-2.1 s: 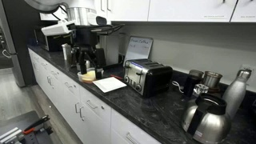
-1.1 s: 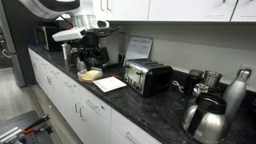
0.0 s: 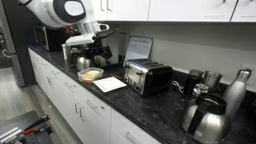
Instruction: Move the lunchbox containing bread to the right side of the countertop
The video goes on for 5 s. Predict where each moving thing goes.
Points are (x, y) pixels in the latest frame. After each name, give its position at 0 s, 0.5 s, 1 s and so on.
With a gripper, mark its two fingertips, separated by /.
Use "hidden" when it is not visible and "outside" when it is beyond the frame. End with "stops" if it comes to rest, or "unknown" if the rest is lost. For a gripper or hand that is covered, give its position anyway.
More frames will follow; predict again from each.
clear plastic lunchbox with bread: (90, 76) (90, 76) (90, 76) (90, 76) (90, 76) (90, 76) (93, 76) (94, 75) (94, 73) (93, 71) (101, 70)
gripper: (109, 65)/(96, 66) (107, 63)/(95, 63) (106, 66)/(95, 65) (103, 70)/(92, 69) (104, 73)/(93, 72) (107, 75)/(97, 75) (107, 77)/(99, 76) (104, 76)/(100, 75) (99, 70)/(99, 69) (102, 68)/(101, 67) (115, 64)/(114, 64)

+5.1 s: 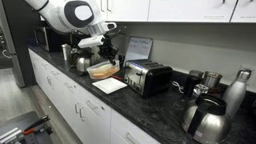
clear plastic lunchbox with bread: (103, 70) (104, 72) (107, 74) (114, 83) (114, 82) (119, 87) (124, 91) (129, 95) (137, 92) (144, 90) (149, 95)
gripper: (114, 64)/(113, 64) (113, 65)/(112, 65) (118, 70)/(117, 70) (122, 81)/(122, 80) (122, 80)/(122, 80) (131, 88)/(131, 87) (136, 97)/(136, 96) (132, 97)/(132, 96) (131, 97)/(132, 96) (147, 91)/(147, 90) (153, 98)/(153, 97)

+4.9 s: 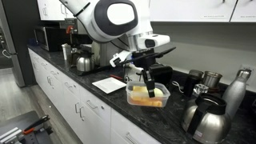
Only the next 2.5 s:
clear plastic lunchbox with bread: (148, 95) (153, 96) (152, 97) (153, 100) (153, 109) (153, 118)
gripper: (152, 97)/(152, 96) (158, 99)/(157, 98) (157, 100)/(157, 100) (159, 103)/(159, 102) (164, 102)/(160, 96) (166, 95)/(159, 86)

